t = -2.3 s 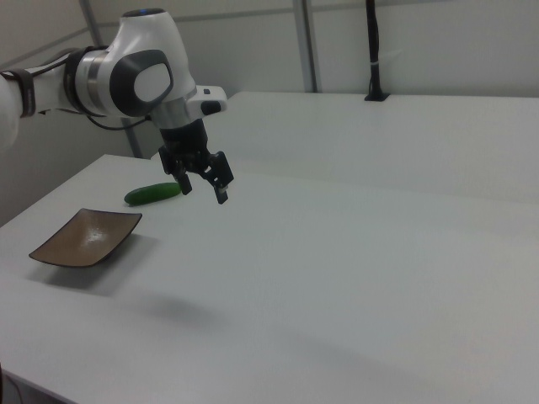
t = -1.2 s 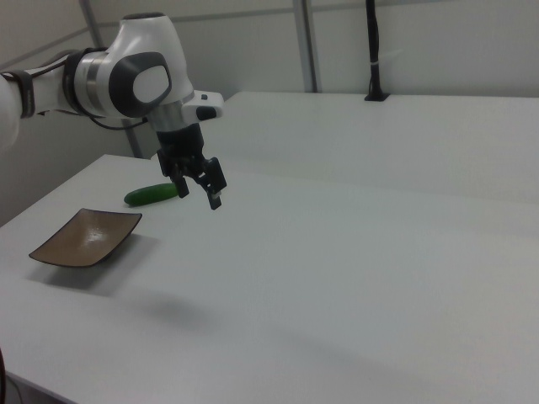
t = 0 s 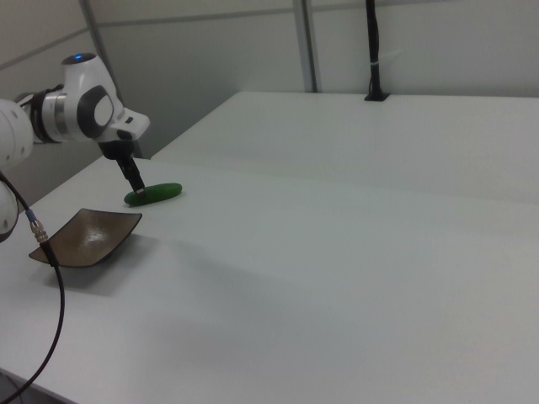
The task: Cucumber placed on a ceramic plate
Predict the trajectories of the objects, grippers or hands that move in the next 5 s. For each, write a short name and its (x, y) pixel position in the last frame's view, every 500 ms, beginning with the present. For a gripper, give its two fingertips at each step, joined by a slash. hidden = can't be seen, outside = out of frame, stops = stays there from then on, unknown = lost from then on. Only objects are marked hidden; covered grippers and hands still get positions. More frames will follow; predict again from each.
green cucumber: (153, 194) (153, 194) (153, 194) (153, 194) (153, 194) (153, 194) (153, 194) (155, 192) (152, 181) (149, 169) (140, 167)
gripper: (144, 198)/(134, 180) (142, 200)/(133, 178) (154, 205)/(143, 181) (155, 206)/(142, 182) (153, 209)/(141, 186) (151, 211)/(138, 188) (146, 209)/(136, 191) (145, 206)/(137, 193) (144, 205)/(138, 193) (142, 191)/(135, 179) (134, 171)/(127, 158)

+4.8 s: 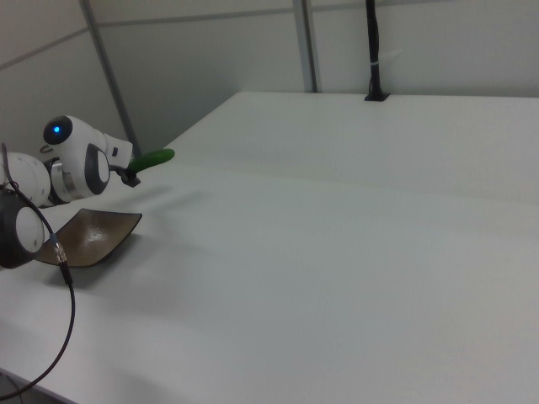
green cucumber: (147, 161) (125, 181) (103, 201) (92, 229) (90, 242) stops
gripper: (137, 177)/(129, 165) (124, 167)/(117, 154) (93, 202)/(85, 192) (75, 238)/(65, 229) (80, 230)/(63, 214) (107, 218)/(80, 212) (163, 211)/(133, 208) (216, 206)/(186, 198) (241, 217)/(212, 204) (239, 216)/(209, 204) (237, 218)/(203, 209)

